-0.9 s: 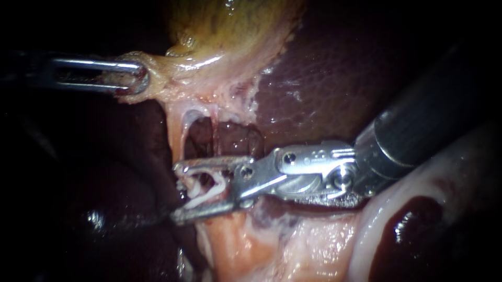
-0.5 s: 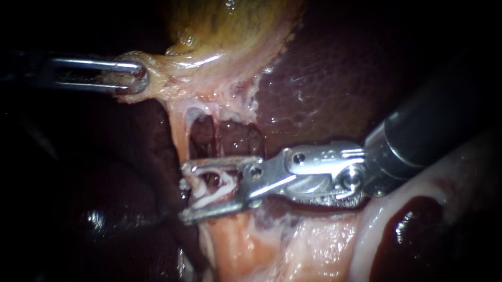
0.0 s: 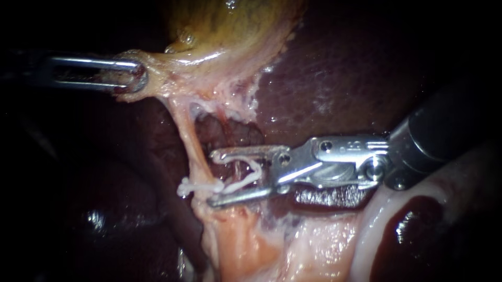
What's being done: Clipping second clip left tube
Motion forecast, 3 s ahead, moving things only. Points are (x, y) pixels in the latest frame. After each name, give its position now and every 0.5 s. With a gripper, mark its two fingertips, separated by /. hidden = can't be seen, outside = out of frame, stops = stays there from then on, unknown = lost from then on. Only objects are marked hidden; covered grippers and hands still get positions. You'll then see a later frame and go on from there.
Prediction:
white surgical clip: (242, 174) (218, 171) (202, 177) (200, 185) (198, 184) (195, 189) (197, 195)
right gripper: (212, 155)/(209, 203) (191, 154)/(187, 199) (173, 160)/(172, 205) (167, 171)/(167, 213) (165, 176)/(164, 200) (163, 186)/(163, 197) (166, 193)/(166, 204)

